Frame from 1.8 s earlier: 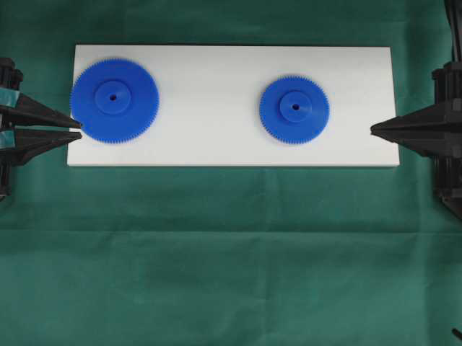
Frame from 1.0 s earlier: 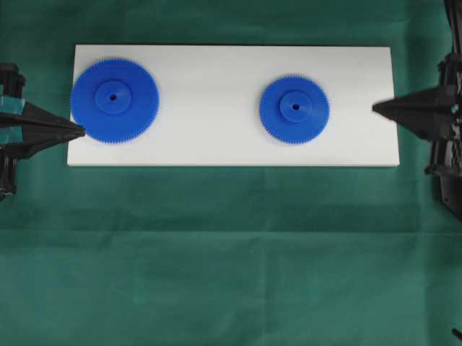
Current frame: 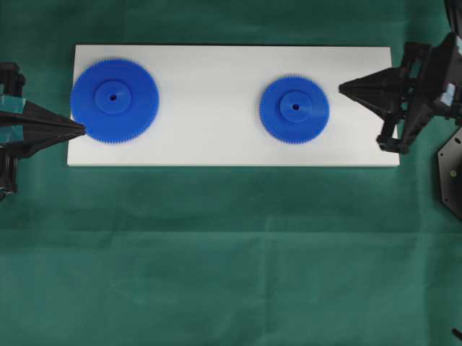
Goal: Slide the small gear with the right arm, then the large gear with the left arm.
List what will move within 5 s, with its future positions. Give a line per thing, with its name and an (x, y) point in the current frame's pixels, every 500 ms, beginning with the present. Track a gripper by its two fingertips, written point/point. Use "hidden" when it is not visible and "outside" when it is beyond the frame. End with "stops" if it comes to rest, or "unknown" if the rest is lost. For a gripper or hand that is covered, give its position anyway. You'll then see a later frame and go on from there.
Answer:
small blue gear: (295, 110) (295, 110) (295, 110) (295, 110) (294, 110) (283, 109) (271, 108) (231, 102) (190, 100) (185, 102) (187, 103)
large blue gear: (115, 100) (115, 100) (115, 100) (115, 100) (115, 100) (115, 100) (115, 100) (115, 100) (107, 102) stops
robot's left gripper: (80, 124)/(80, 124) (80, 125)/(80, 126) (80, 126)/(80, 126) (80, 126)/(80, 126) (80, 126)/(80, 126) (80, 126)/(80, 126) (80, 126)/(80, 126) (79, 128)/(79, 128) (66, 126)/(66, 127) (66, 127)/(66, 127) (71, 127)/(71, 127)
robot's right gripper: (341, 102)/(349, 77) (324, 99)/(332, 76) (310, 106)/(317, 83) (300, 112)/(307, 90) (295, 112)/(303, 91) (290, 112)/(298, 91) (272, 116)/(279, 95) (229, 110)/(236, 88) (182, 108)/(188, 86) stops

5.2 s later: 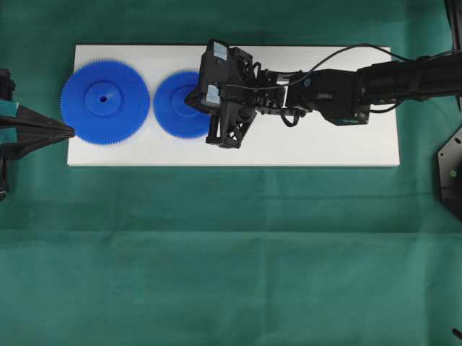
small blue gear: (188, 104) (188, 104) (188, 104) (207, 107) (231, 110) (264, 113) (313, 120) (324, 112) (325, 108) stops
robot's left gripper: (71, 127)/(71, 127) (71, 127)/(71, 127) (71, 127)/(71, 127) (71, 127)/(71, 127) (73, 128)/(73, 128) (83, 128)/(83, 128) (94, 128)/(94, 128) (95, 128)/(95, 128) (95, 128)/(95, 128) (95, 128)/(95, 128) (92, 116)/(92, 117)
robot's right gripper: (181, 113)/(187, 90) (179, 112)/(185, 89) (180, 115)/(185, 92) (190, 118)/(195, 96) (223, 126)/(228, 104) (266, 123)/(273, 103) (316, 132)/(324, 113) (329, 119)/(339, 102) (322, 112)/(333, 95) (323, 103)/(333, 84) (331, 91)/(341, 71)

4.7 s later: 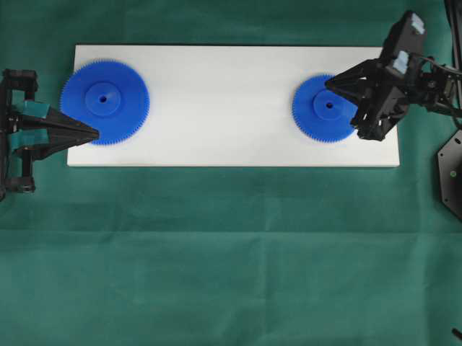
small blue gear: (327, 108) (327, 108) (327, 108) (327, 108) (327, 108) (327, 108) (327, 108) (327, 108) (327, 108) (337, 109) (340, 109)
large blue gear: (105, 102) (105, 102) (105, 102) (105, 102) (105, 102) (105, 102) (142, 98) (178, 94) (214, 89) (255, 101) (263, 102)
robot's left gripper: (95, 129)/(95, 129) (85, 106)/(85, 106) (75, 99)/(75, 100) (83, 96)/(83, 96) (114, 94)/(114, 94) (103, 91)/(103, 91) (109, 90)/(109, 90) (146, 90)/(146, 90) (213, 87)/(213, 87) (259, 98)/(259, 98) (263, 99)/(263, 99)
robot's right gripper: (326, 94)/(336, 74) (331, 93)/(341, 72) (326, 95)/(335, 75) (323, 97)/(332, 76) (322, 104)/(330, 83) (323, 105)/(331, 84) (323, 108)/(331, 87) (328, 108)/(336, 86) (340, 111)/(347, 88) (347, 112)/(354, 90) (347, 113)/(353, 91)

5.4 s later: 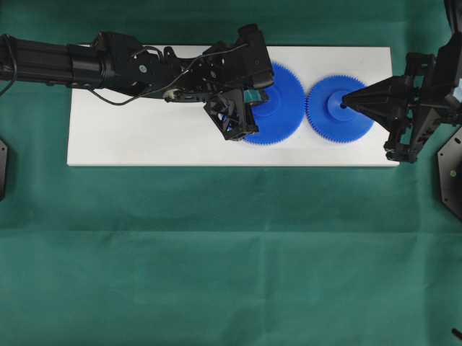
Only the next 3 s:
robot's left gripper: (264, 99)/(264, 99) (265, 99)/(265, 99) (267, 99)/(267, 99) (263, 88)/(263, 88) (244, 89)/(244, 89) (217, 90)/(217, 90) (213, 92)/(213, 92)
robot's right gripper: (347, 114)/(354, 91) (347, 114)/(353, 91) (347, 115)/(353, 92) (347, 117)/(353, 95) (347, 118)/(353, 95) (354, 118)/(359, 95) (358, 120)/(363, 97)

